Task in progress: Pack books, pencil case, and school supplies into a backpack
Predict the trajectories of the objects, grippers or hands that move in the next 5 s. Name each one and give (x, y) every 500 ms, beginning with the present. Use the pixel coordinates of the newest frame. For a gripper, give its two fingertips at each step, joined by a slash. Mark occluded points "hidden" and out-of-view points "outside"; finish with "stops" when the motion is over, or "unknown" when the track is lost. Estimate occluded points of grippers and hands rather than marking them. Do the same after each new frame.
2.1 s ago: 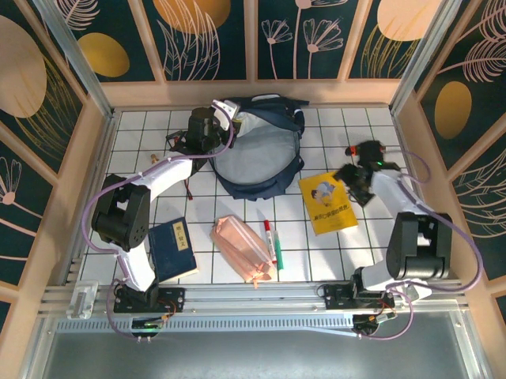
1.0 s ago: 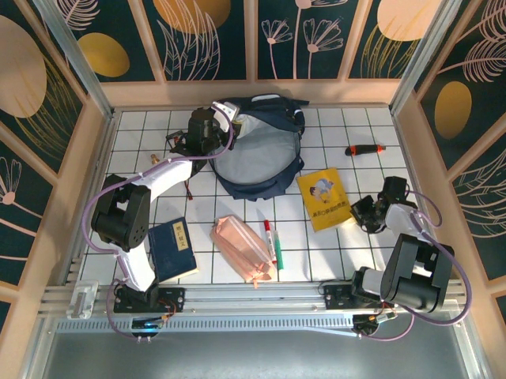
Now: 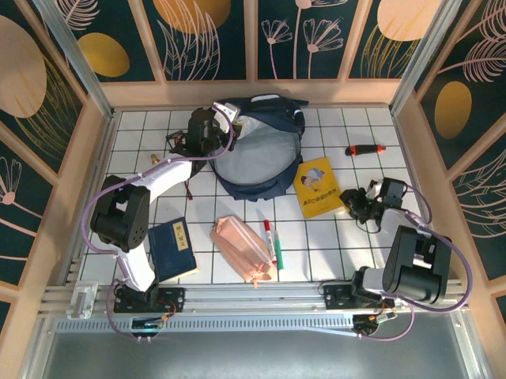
yellow book: (319, 188) (318, 187) (317, 186) (318, 161) (311, 140) (295, 150) (285, 164) (270, 161) (265, 147) (261, 150) (263, 158)
left gripper: (240, 124)/(241, 127) (241, 125)/(242, 128) (241, 125)/(242, 129) (240, 121)/(241, 124) (239, 116)/(240, 119) (240, 111)/(241, 114) stops
right gripper: (340, 195)/(347, 211) (336, 195)/(342, 207) (331, 195)/(336, 203) (332, 171)/(336, 177) (324, 148)/(328, 153) (306, 151)/(309, 156) (299, 163)/(302, 168) (283, 159)/(286, 164) (274, 145)/(277, 150) (269, 151)/(275, 160) (275, 155)/(287, 173)

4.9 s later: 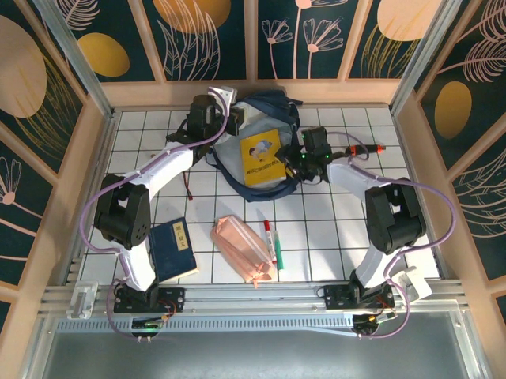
yellow book: (263, 158) (263, 159) (260, 159) (256, 159) (250, 159) (247, 158) (249, 149) (246, 144) (237, 140) stops
right gripper: (275, 154)/(288, 174) (274, 158)/(285, 168) (272, 161)/(281, 170) (269, 163)/(276, 171) (266, 162)/(267, 167) (263, 164)/(263, 169) (266, 157)/(265, 162) (261, 149)/(261, 155) (254, 143)/(252, 148) (255, 143)/(259, 150) (246, 152)/(250, 162)

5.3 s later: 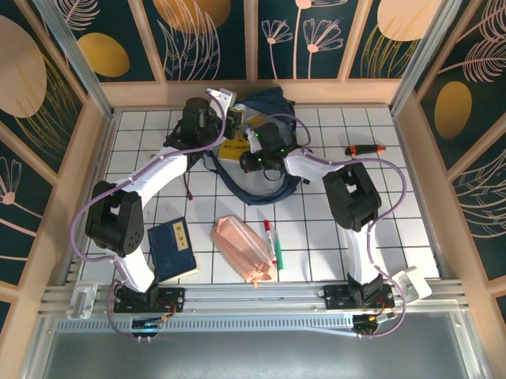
dark blue book: (173, 250) (173, 250) (173, 250) (173, 250) (169, 246) (165, 241) (161, 236) (180, 209) (205, 181) (228, 159) (244, 172)
left gripper: (241, 111)/(242, 114) (241, 111)/(242, 114) (242, 112)/(243, 115) (242, 114)/(243, 117) (240, 115)/(240, 118) (237, 116)/(238, 119) (235, 118)/(236, 121) stops
right gripper: (240, 158)/(245, 170) (251, 156)/(251, 167) (263, 147)/(263, 157) (246, 162)/(249, 174) (224, 190)/(227, 200) (202, 218)/(205, 226) (180, 246)/(183, 251) (192, 210)/(193, 215) (212, 172)/(214, 178) (238, 149)/(240, 155) (251, 166)/(255, 174)

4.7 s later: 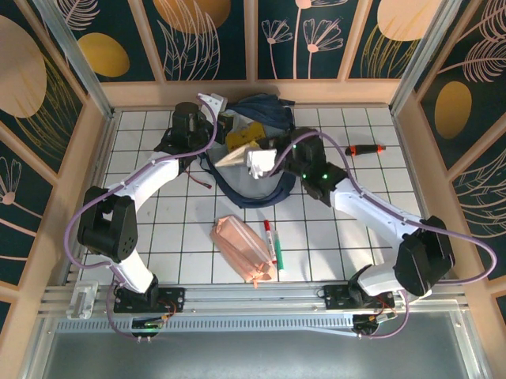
dark blue book: (240, 154) (247, 185) (247, 185) (247, 185) (248, 181) (251, 170) (249, 152) (243, 142) (246, 140) stops
right gripper: (251, 145)/(252, 151) (251, 179)/(256, 189) (259, 185)/(276, 202) (259, 191)/(266, 218) (259, 186)/(263, 201) (259, 171)/(260, 176) (256, 150)/(256, 156) (255, 141)/(254, 146) (264, 142)/(264, 148) (266, 144)/(267, 152) (274, 144)/(277, 155)

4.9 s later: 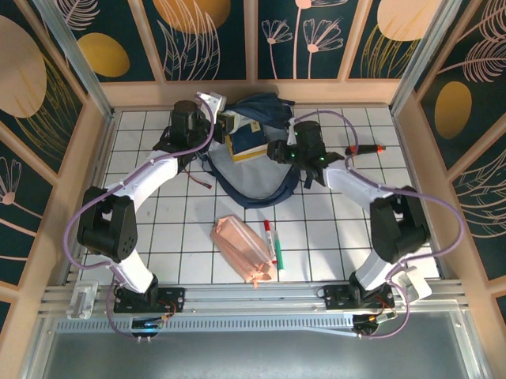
left gripper: (233, 115)/(234, 118) (228, 119)/(229, 123) (218, 124)/(219, 131) (206, 143)/(210, 152) (196, 153)/(202, 164) (193, 154)/(200, 166) (195, 164)/(200, 174) (196, 165)/(201, 175) (198, 162)/(201, 171) (199, 158)/(202, 167) (203, 155)/(204, 164)
right gripper: (268, 146)/(270, 156) (280, 145)/(284, 157) (280, 151)/(285, 161) (257, 170)/(264, 178) (240, 178)/(249, 186) (236, 177)/(243, 184) (236, 183)/(240, 187) (236, 179)/(239, 182) (236, 167)/(239, 170) (236, 156)/(239, 158) (237, 141)/(240, 144)

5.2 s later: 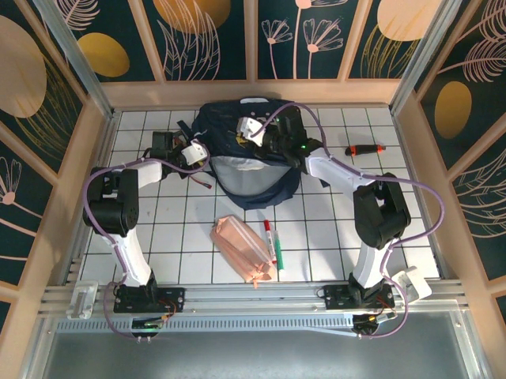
left gripper: (203, 156)/(204, 165) (206, 157)/(206, 163) (207, 153)/(207, 159) (210, 159)/(210, 165) (214, 160)/(215, 165) (217, 160)/(217, 165) (215, 165)/(215, 170) (215, 170)/(214, 175) (213, 174)/(212, 180) (215, 171)/(214, 177) (220, 170)/(218, 175)
right gripper: (238, 138)/(241, 141) (244, 130)/(247, 133) (246, 127)/(249, 131) (248, 126)/(251, 130) (249, 126)/(252, 130) (249, 126)/(252, 130) (248, 130)/(251, 133) stops

